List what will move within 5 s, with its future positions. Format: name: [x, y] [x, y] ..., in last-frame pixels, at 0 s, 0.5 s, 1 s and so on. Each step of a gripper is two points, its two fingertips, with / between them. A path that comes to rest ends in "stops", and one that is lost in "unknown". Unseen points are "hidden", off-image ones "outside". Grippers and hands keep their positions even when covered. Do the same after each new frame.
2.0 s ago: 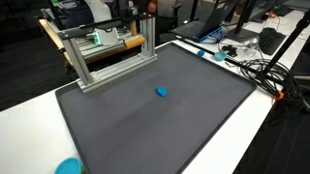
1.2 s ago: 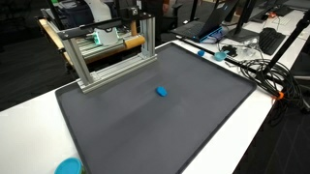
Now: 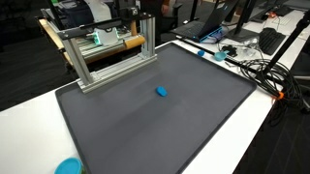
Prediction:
gripper: [126, 1]/outside [125, 5]/[140, 3] [125, 6]/[140, 3] [126, 9]/[141, 6] [127, 13]/[141, 9] [126, 16]/[140, 12] [126, 15]/[141, 11] [126, 15]/[142, 11] [126, 15]/[142, 11] [126, 15]/[142, 13] [127, 16]/[140, 15]

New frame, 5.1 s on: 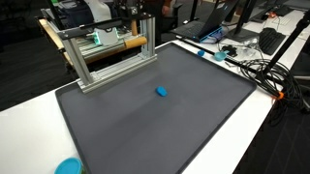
gripper: [127, 16]/[138, 15] [126, 15]/[141, 14] [126, 15]/[138, 15] [126, 15]/[138, 16] [127, 18]/[138, 17] [125, 18]/[137, 15] [125, 18]/[136, 15] [123, 17]/[136, 15] [125, 16]/[135, 15] [127, 15]/[135, 14] [129, 4]/[138, 3]

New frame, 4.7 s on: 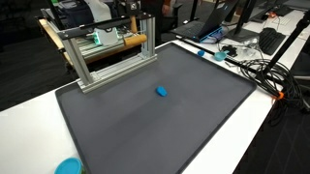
wooden roller: [135, 35] [142, 36] [150, 37] [156, 41] [159, 54] [161, 67] [163, 72] [164, 74] [162, 79] [162, 82] [161, 82]
gripper: [127, 12]/[136, 11] outside [144, 2]/[154, 1] [148, 11]/[157, 9] [153, 29]/[162, 27] [158, 47]/[166, 44] [159, 54]/[167, 50] [159, 54]/[167, 51] [157, 63]/[165, 59] [158, 66]/[167, 63] [158, 65]/[166, 63]

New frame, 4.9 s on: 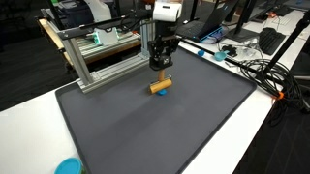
wooden roller: [161, 82] [161, 83] [162, 84] [165, 85] [164, 85] [162, 84] [159, 84] [160, 89] [157, 93] [157, 85] [160, 84]
gripper: [158, 65]/[166, 63] [158, 66]/[166, 64] [160, 68]/[169, 65] [162, 69]/[171, 66] [161, 69]/[170, 66] [158, 67]/[166, 64] [157, 68]/[166, 66] [155, 70]/[165, 69] [152, 74]/[163, 73] [151, 67]/[161, 65] [156, 67]/[164, 64]

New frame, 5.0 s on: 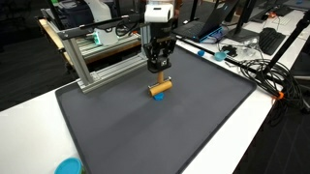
wooden roller: [160, 84] [163, 86] [168, 89] [166, 82] [156, 59] [153, 50] [155, 51] [157, 58] [161, 66] [161, 78] [157, 83]
gripper: [156, 67]/[164, 64] [157, 70]/[166, 67] [159, 73]/[168, 69] [163, 68]/[171, 64] [152, 31]/[157, 28] [155, 29]/[158, 27] [158, 28]/[159, 24] [160, 32]/[157, 27] [163, 46]/[158, 40] [160, 61]/[156, 56] [156, 66]/[153, 61]

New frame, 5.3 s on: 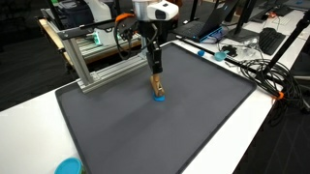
wooden roller: [157, 84] [158, 86] [159, 87] [162, 86] [167, 86] [161, 82] [160, 83] [160, 86] [162, 89] stops
gripper: [156, 68]/[153, 62] [158, 70]/[155, 64] [161, 72]/[158, 65] [163, 72]/[159, 65] [170, 71]/[166, 65] [159, 66]/[156, 60] [158, 65]/[155, 59] [159, 70]/[156, 64] [161, 73]/[158, 67] stops

